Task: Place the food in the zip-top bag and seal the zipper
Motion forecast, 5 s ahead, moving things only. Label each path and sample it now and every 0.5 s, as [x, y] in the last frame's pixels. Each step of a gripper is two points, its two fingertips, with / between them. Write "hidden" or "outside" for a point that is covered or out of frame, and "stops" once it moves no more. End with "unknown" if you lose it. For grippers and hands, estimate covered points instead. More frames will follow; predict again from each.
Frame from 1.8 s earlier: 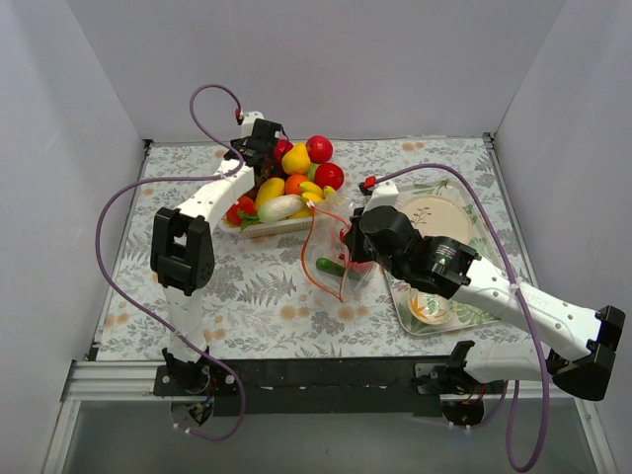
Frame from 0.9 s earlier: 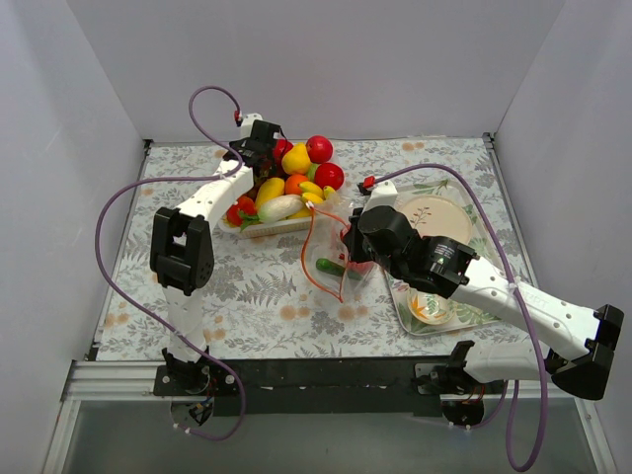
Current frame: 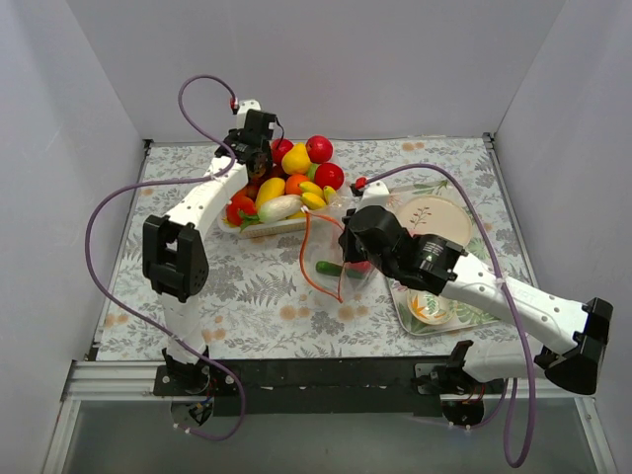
clear zip-top bag with orange zipper: [337, 253] [328, 249] [322, 242] [323, 242] [337, 246] [343, 251] [343, 236] [351, 272] [351, 279] stops
brown kiwi: [257, 169] [254, 169] [266, 196] [295, 236] [315, 250] [336, 270] [345, 269] [365, 300] [355, 306] stops
green cucumber: [339, 271] [326, 266] [320, 261] [323, 262] [337, 276] [340, 281] [330, 254] [349, 284] [353, 290] stops
crimson round fruit: [360, 260] [355, 260] [349, 259] [350, 260] [362, 273] [368, 285] [350, 265] [387, 299] stops
small red fruit: hidden hidden [350, 234] [350, 235] [359, 248] [364, 260] [346, 242] [380, 277] [369, 278] stops
robot's left gripper: [247, 159]/[258, 157] [241, 158]/[253, 154] [260, 191]/[271, 189] [285, 212]/[312, 208] [296, 175]/[323, 172] [295, 168]/[323, 164] [286, 178]/[316, 173] [260, 171]/[288, 161] [224, 178]/[251, 167] [216, 191]/[244, 180] [223, 189]/[245, 181]
robot's right gripper: [342, 239]/[342, 239] [320, 226]/[320, 226] [308, 216]/[308, 216] [316, 215]/[316, 215] [345, 219]/[345, 219] [346, 220]/[346, 220] [366, 222]/[366, 222] [344, 249]/[344, 249] [345, 256]/[345, 256] stops

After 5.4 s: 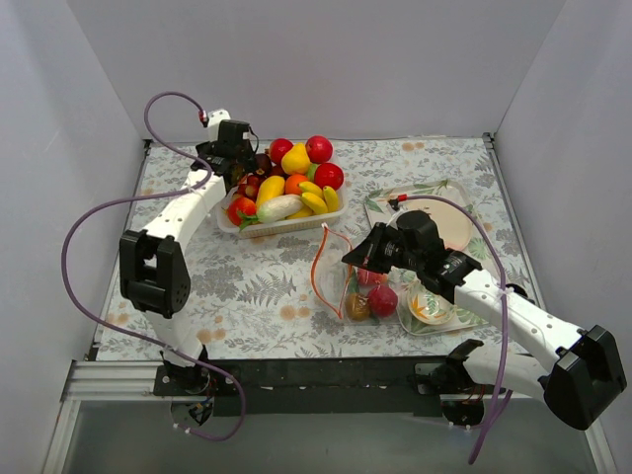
clear zip-top bag with orange zipper: [354, 279] [352, 280] [352, 276] [351, 271] [348, 270] [336, 257] [350, 258] [349, 266] [356, 273] stops
brown kiwi: [357, 306] [356, 306] [355, 302] [352, 297] [353, 293] [334, 291] [356, 293] [353, 301] [367, 306] stops
orange: [235, 179] [248, 181] [307, 236] [326, 255] [330, 267] [327, 263] [348, 264] [344, 272] [352, 279] stops
green cucumber: [357, 290] [357, 291] [357, 287] [357, 283] [357, 283] [333, 263] hidden [343, 269] [358, 278] stops
crimson round fruit: [382, 300] [381, 300] [380, 299] [377, 296] [378, 295] [350, 291] [372, 290] [367, 295] [378, 300] stops
small red fruit: [370, 275] [370, 275] [371, 272] [371, 268] [372, 267] [345, 258] [369, 261] [360, 264] [375, 275] stops
robot's left gripper: [221, 171]/[244, 163] [232, 172]/[256, 163] [296, 235]/[318, 230] [314, 250]/[341, 244] [316, 241]/[343, 235] [256, 199]/[287, 186] [246, 189]/[272, 181] [272, 163]/[300, 156] [279, 162]/[308, 154] [284, 166]/[310, 158] [286, 162]/[309, 155]
robot's right gripper: [345, 258]/[345, 258] [343, 258]/[343, 258] [340, 250]/[340, 250] [343, 247]/[343, 247] [344, 242]/[344, 242] [356, 230]/[356, 230] [363, 234]/[363, 234] [368, 242]/[368, 242] [368, 248]/[368, 248] stops

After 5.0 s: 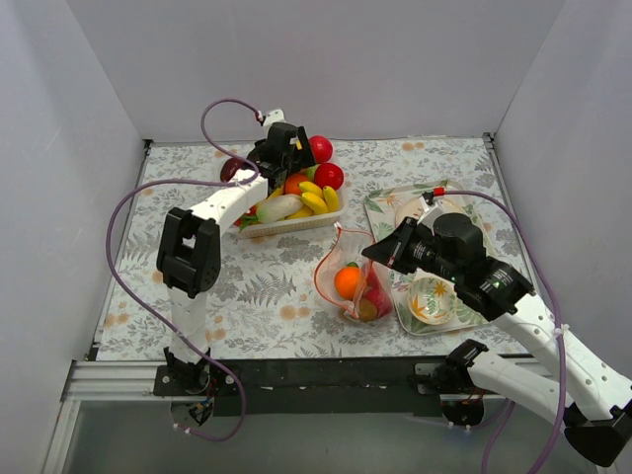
clear zip-top bag with orange zipper: [353, 276] [351, 276] [348, 272] [344, 264] [342, 260] [344, 260] [342, 261] [354, 273] [351, 277] stops
brown kiwi: [365, 309] [363, 309] [357, 306] [349, 294] [349, 290] [355, 289] [353, 293] [368, 303] [366, 308] stops
orange: [350, 282] [348, 282] [345, 278] [340, 268] [340, 266] [347, 262] [345, 262] [360, 274] [354, 279] stops
yellow pear: [295, 159] [289, 144] [300, 186] [325, 246] [333, 255] [331, 259] [330, 264] [342, 275] [338, 282] stops
green cucumber: [355, 280] [354, 281] hidden hidden hidden hidden [348, 262] [363, 272] [359, 278] stops
crimson round fruit: [376, 302] [377, 302] [374, 299] [367, 291] [366, 287] [373, 285] [367, 287] [382, 295] [378, 298] stops
small red fruit: [373, 276] [372, 276] [369, 274] [363, 266] [362, 261] [371, 258] [364, 264] [380, 270] [374, 274] stops
robot's left gripper: [285, 162]/[309, 155] [279, 149]/[304, 142] [286, 202]/[311, 200] [313, 250]/[336, 249] [317, 243]/[346, 242] [311, 197]/[342, 195] [259, 134]/[290, 121] [263, 137]/[293, 132] [266, 145]/[295, 141] [267, 144]/[295, 140] [270, 152]/[295, 148]
robot's right gripper: [364, 251]/[364, 251] [361, 250]/[361, 250] [349, 239]/[349, 239] [347, 231]/[347, 231] [349, 230]/[349, 230] [355, 229]/[355, 229] [359, 231]/[359, 231] [367, 244]/[367, 244] [362, 249]/[362, 249] stops

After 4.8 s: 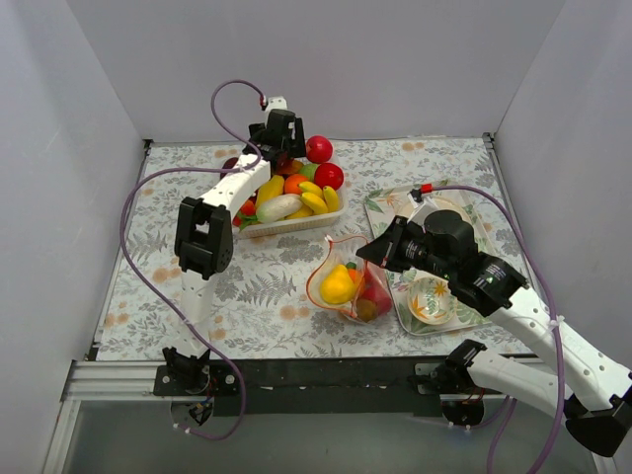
clear zip-top bag with orange zipper: [350, 278] [350, 278] [349, 279] [346, 276] [342, 270] [344, 261] [343, 259] [336, 269] [341, 264] stops
brown kiwi: [365, 309] [365, 309] [363, 310] [357, 306] [349, 301] [350, 291] [347, 288] [341, 297] [354, 289] stops
orange: [352, 281] [352, 281] [351, 283] [348, 279] [345, 274] [349, 263] [350, 258] [341, 270] [341, 260] stops
yellow pear: [337, 285] [337, 285] [336, 285] [331, 280] [326, 272] [330, 261] [332, 253] [324, 268] [329, 269] stops
bright red apple: [281, 151] [281, 151] [278, 136] [291, 182] [313, 247] [323, 253] [317, 256] [306, 267] [316, 282] stops
green cucumber: [357, 280] [357, 280] [356, 281] [356, 280] [356, 278] hidden hidden hidden [342, 262] stops
crimson round fruit: [376, 299] [376, 299] [377, 300] [375, 299] [371, 297] [371, 288] [367, 287] [359, 295] [368, 277] stops
small red fruit: [373, 276] [373, 276] [372, 277] [371, 275] [371, 272] [374, 264] [374, 263] [362, 271] [360, 256] stops
robot's left gripper: [269, 149]/[296, 145] [271, 151]/[295, 148] [267, 139]/[291, 135] [276, 185]/[301, 182] [306, 245]/[328, 243] [319, 248]/[347, 246] [332, 215]/[360, 213] [287, 196]/[311, 190] [287, 231]/[304, 228] [294, 238]/[309, 238] [302, 241]/[316, 242]
robot's right gripper: [359, 251]/[359, 251] [358, 251]/[358, 251] [355, 251]/[355, 251] [345, 247]/[345, 247] [343, 234]/[343, 234] [345, 233]/[345, 233] [350, 230]/[350, 230] [344, 233]/[344, 233] stops

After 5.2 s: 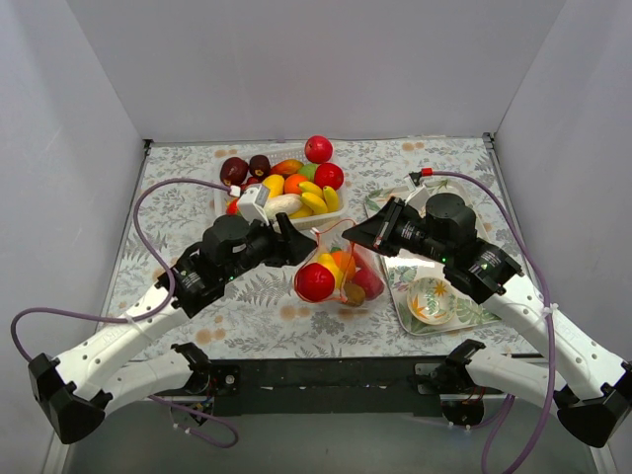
clear zip-top bag with orange zipper: [341, 266] [339, 265] [339, 268] [306, 260] [350, 262] [333, 265] [351, 260] [325, 266] [340, 274] stops
brown kiwi: [353, 293] [351, 290] [357, 298] hidden [372, 293] hidden hidden hidden hidden hidden hidden
orange: [342, 265] [340, 262] [348, 268] [310, 257] [342, 263] [319, 264] [355, 253] [322, 262] [338, 268] stops
yellow pear: [328, 272] [327, 271] [329, 273] [295, 272] [361, 274] [347, 282] [367, 276] [339, 286] [356, 290] [358, 292] [359, 294]
bright red apple: [314, 282] [315, 282] [311, 276] [310, 278] [330, 260] [319, 276] [337, 268] [310, 273] [326, 284] stops
crimson round fruit: [368, 283] [365, 280] [379, 291] hidden [384, 286] [344, 272] [384, 268] [350, 281] [370, 279] stops
small red fruit: [360, 259] [358, 257] [378, 265] hidden [373, 258] [325, 253] [374, 250] [337, 253] [352, 260] stops
robot's left gripper: [299, 242]/[316, 243] [302, 247]/[318, 249] [309, 248]/[309, 248] [320, 219]/[320, 219] [313, 241]/[313, 241] [307, 254]/[307, 254] [293, 219]/[317, 213] [253, 152]/[276, 140] [244, 149]/[266, 140] [249, 156]/[269, 147] [252, 157]/[270, 147]
robot's right gripper: [345, 232]/[345, 232] [345, 232]/[345, 232] [344, 236]/[344, 236] [333, 265]/[333, 265] [346, 225]/[346, 225] [353, 238]/[353, 238] [354, 228]/[354, 228] [350, 237]/[350, 237] [348, 243]/[348, 243] [348, 246]/[348, 246] [349, 249]/[349, 249]

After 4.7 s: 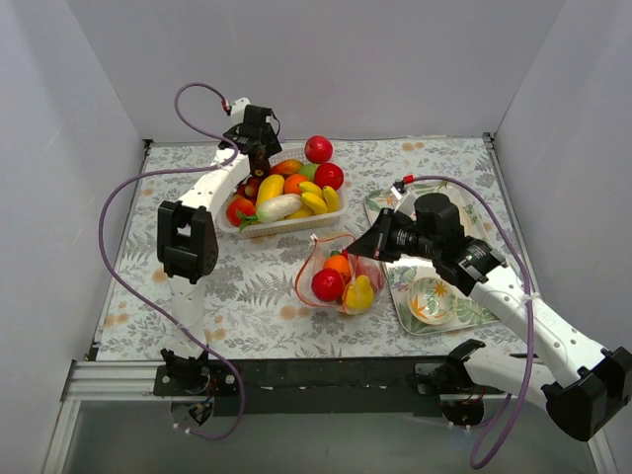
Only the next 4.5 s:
dark purple fruit: [260, 166] [260, 166] [260, 166] [261, 165] [262, 162] [262, 151] [298, 204] [313, 236] [330, 270] [338, 288]
robot's left gripper: [251, 156]/[271, 147] [250, 159]/[269, 149] [251, 164]/[270, 154] [254, 171]/[272, 160] [254, 165]/[271, 157] [250, 139]/[269, 129] [285, 203]/[305, 198] [304, 245]/[323, 245] [313, 252]/[340, 252] [303, 214]/[322, 212]
robot's right gripper: [348, 248]/[348, 248] [349, 251]/[349, 251] [349, 251]/[349, 251] [349, 253]/[349, 253] [349, 252]/[349, 252] [348, 253]/[348, 253] [347, 241]/[347, 241] [348, 235]/[348, 235] [347, 236]/[347, 236] [351, 241]/[351, 241]

